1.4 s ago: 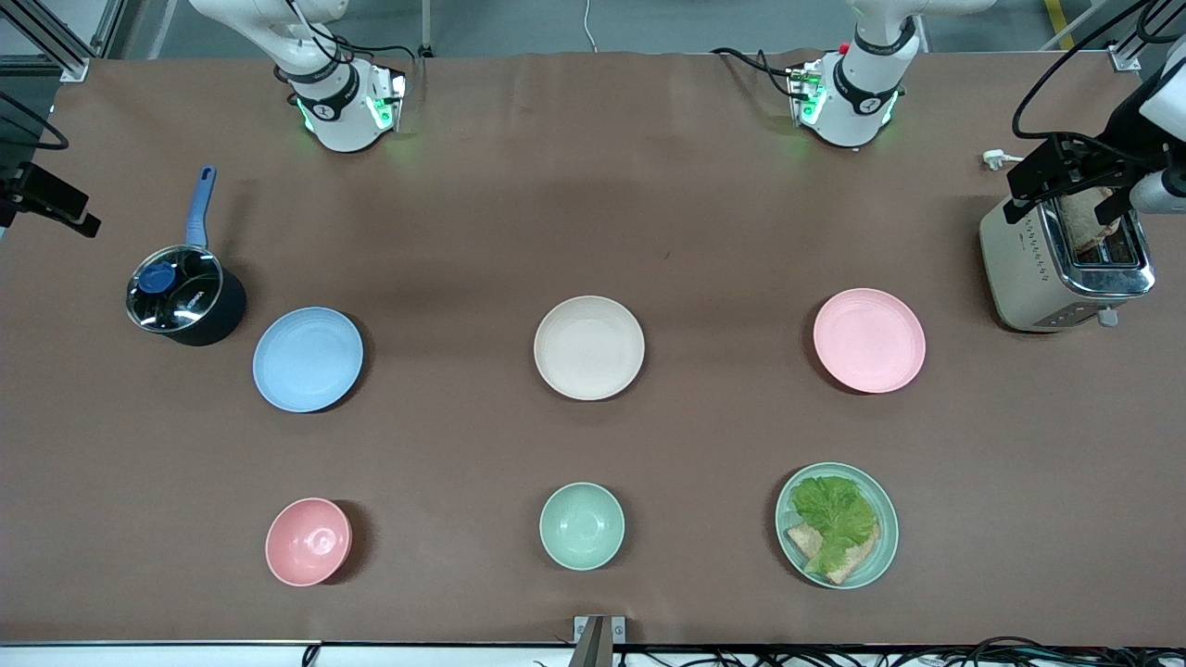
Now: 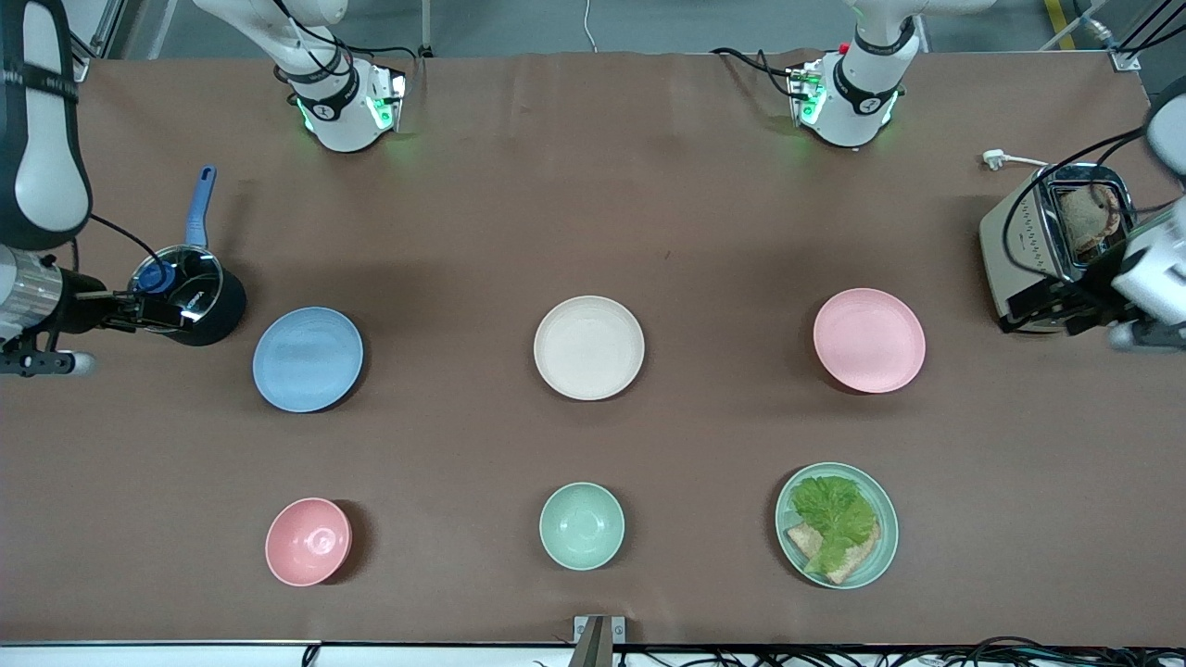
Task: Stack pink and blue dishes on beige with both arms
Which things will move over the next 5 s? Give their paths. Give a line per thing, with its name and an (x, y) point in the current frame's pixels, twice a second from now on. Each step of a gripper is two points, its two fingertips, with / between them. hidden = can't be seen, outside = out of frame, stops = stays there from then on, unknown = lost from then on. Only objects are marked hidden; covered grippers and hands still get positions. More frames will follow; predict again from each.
pink plate: (869, 341) (869, 341) (869, 341) (859, 344) (768, 348) (672, 351) (582, 354) stops
blue plate: (308, 359) (308, 359) (308, 359) (308, 359) (296, 355) (284, 351) (277, 346) (340, 338) (394, 335) (441, 335) (530, 337)
robot's left gripper: (1007, 326)/(1068, 328) (938, 347)/(987, 347) (898, 346)/(936, 347) (897, 350)/(906, 350) (902, 363)/(905, 363) (761, 357)/(764, 357) (631, 358)/(634, 359) (633, 360)/(635, 361) (628, 351)/(635, 353) (632, 343)/(674, 350) (776, 342)/(838, 343)
robot's right gripper: (135, 325)/(187, 325) (196, 346)/(233, 343) (237, 354)/(265, 350) (257, 352)/(276, 349) (268, 353)/(271, 352) (226, 349)/(228, 349) (222, 333)/(225, 333) (293, 321)/(296, 321) (327, 322)/(330, 322) (385, 320)/(388, 320) (479, 318)/(482, 318)

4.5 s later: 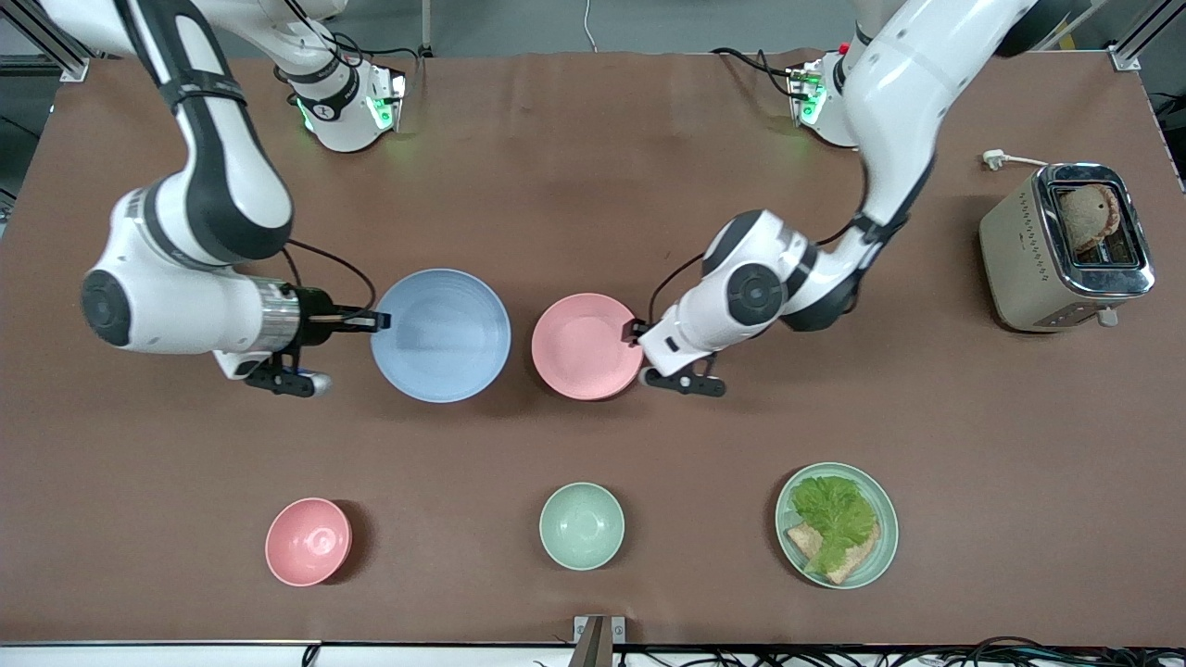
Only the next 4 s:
blue plate: (441, 335) (530, 337) (574, 341) (587, 339) stops
robot's left gripper: (632, 343)/(674, 350) (775, 342)/(838, 343) (923, 277)/(997, 274) (1017, 208)/(1098, 203) (1026, 216)/(1107, 213) stops
robot's right gripper: (385, 320)/(388, 320) (479, 318)/(482, 318) (527, 322)/(530, 322) (536, 318)/(543, 318) (494, 313)/(534, 317) (262, 274)/(323, 290) (83, 272)/(154, 283) (20, 251)/(96, 262) unknown

